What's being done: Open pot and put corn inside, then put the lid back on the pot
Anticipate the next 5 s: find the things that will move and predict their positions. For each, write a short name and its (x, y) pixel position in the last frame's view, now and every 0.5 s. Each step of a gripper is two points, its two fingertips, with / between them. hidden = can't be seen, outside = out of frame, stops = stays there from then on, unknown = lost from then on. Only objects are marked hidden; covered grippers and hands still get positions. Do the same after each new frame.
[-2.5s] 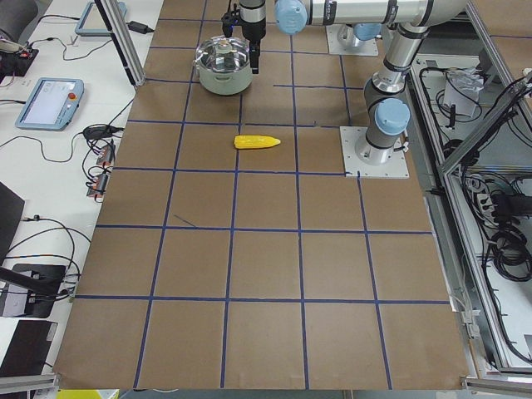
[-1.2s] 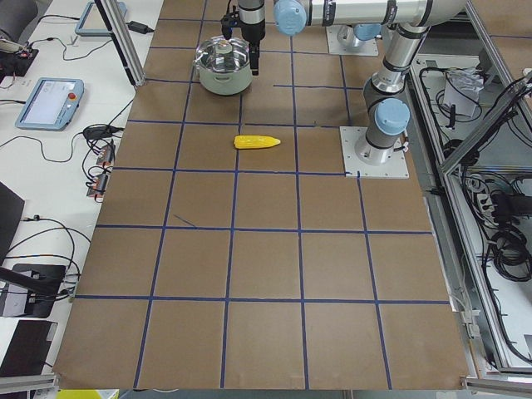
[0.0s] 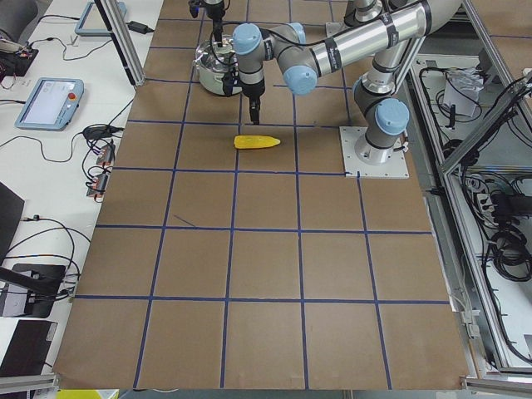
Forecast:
yellow corn cob: (256, 142) (256, 142) (256, 142) (256, 142) (257, 140) (255, 116) (250, 76) (245, 38) (235, 41) (228, 45) (226, 52)
glass pot lid: (223, 53) (223, 53) (223, 53) (221, 50) (217, 29) (215, 12) (216, 6) (217, 1) hidden hidden hidden
left gripper: (219, 47)/(219, 37) (220, 49)/(221, 40) (221, 50)/(222, 43) (220, 46)/(221, 40) (216, 25)/(217, 19) outside outside outside outside outside outside
right gripper: (255, 125)/(255, 113) (253, 134)/(253, 122) (251, 143)/(251, 132) (244, 149)/(244, 136) (242, 147)/(243, 136) (240, 122)/(241, 112) (234, 81)/(235, 72) (229, 42)/(230, 35) (218, 44)/(219, 37) (210, 47)/(211, 41) (210, 55)/(211, 48)

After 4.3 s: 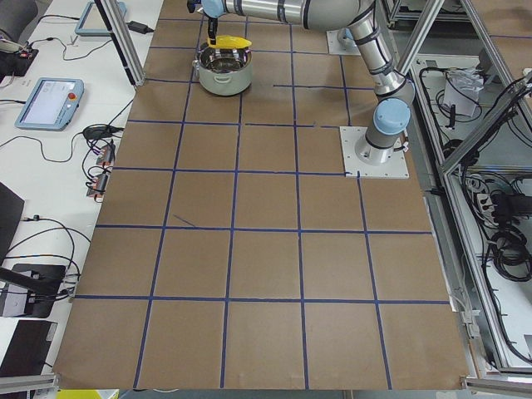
yellow corn cob: (229, 42) (226, 50) (226, 54) (225, 58) (225, 63) stops
glass pot lid: hidden hidden hidden hidden (211, 19) (214, 37) (217, 45) (220, 49) (223, 52) stops
left gripper: outside outside outside outside (211, 16)/(212, 11) (214, 34)/(215, 29) (217, 42)/(218, 37) (220, 45)/(221, 40) (223, 48)/(223, 43) stops
right gripper: (212, 45)/(213, 38) (208, 51)/(209, 45) (216, 61)/(216, 54) (225, 72)/(225, 63) (234, 82)/(234, 72) (242, 83)/(242, 73) (245, 81)/(245, 70) (247, 77)/(247, 67) stops

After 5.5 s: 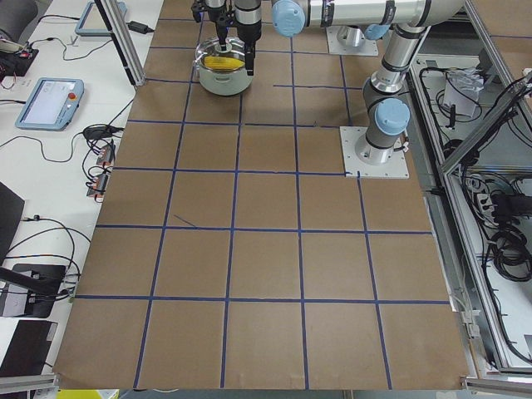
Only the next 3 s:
left gripper: (223, 51)/(224, 43) (219, 45)/(220, 37) (216, 40)/(217, 31) outside outside outside outside

